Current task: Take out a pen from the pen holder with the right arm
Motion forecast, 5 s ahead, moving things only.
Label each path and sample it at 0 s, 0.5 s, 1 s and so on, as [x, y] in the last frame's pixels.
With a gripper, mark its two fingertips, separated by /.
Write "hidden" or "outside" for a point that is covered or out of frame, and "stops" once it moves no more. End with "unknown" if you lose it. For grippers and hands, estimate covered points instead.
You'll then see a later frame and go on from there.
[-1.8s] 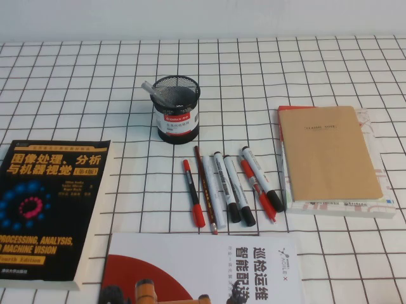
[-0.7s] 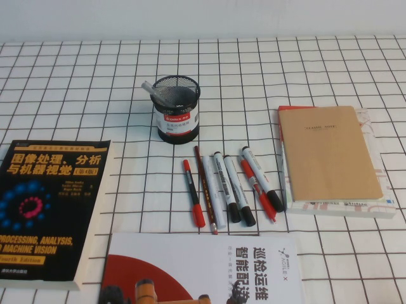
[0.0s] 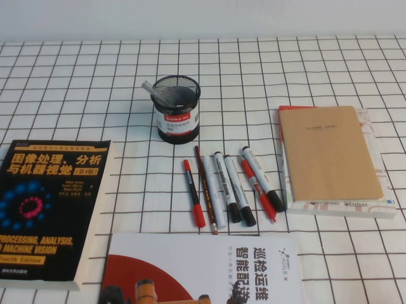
right gripper: outside outside outside [279, 177]/[282, 170] [203, 146]/[213, 134] [150, 123]/[168, 107] [140, 111]/[160, 94] [140, 104]/[159, 88] [141, 103]/[160, 86] [143, 100]/[161, 84] [147, 96]/[155, 89]

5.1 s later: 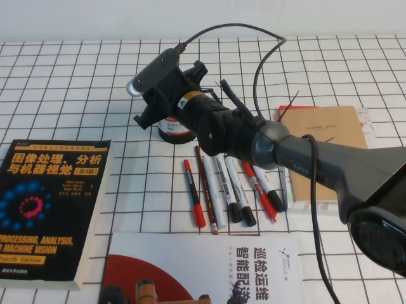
translucent gray pen: hidden hidden hidden hidden [202, 50] [242, 149] [254, 177] [251, 182] [249, 187] [246, 190] [244, 189]
right gripper: [149, 94]/[154, 90] [150, 94]/[154, 89] [152, 92]/[156, 88] [167, 45]/[173, 42] [188, 16]/[195, 14] [222, 111]/[232, 108] [238, 145]/[248, 143] [235, 153]/[246, 150] [233, 160]/[245, 158] [233, 158]/[246, 157] [259, 159]/[273, 157]

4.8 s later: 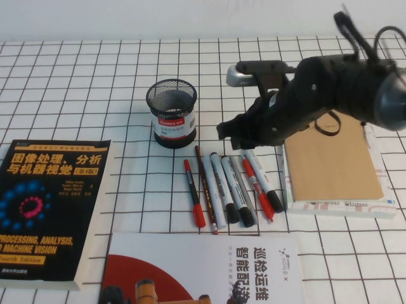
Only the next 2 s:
right gripper: [235, 149]/[251, 148] [293, 174]/[306, 171] [351, 200]/[362, 195] outside outside

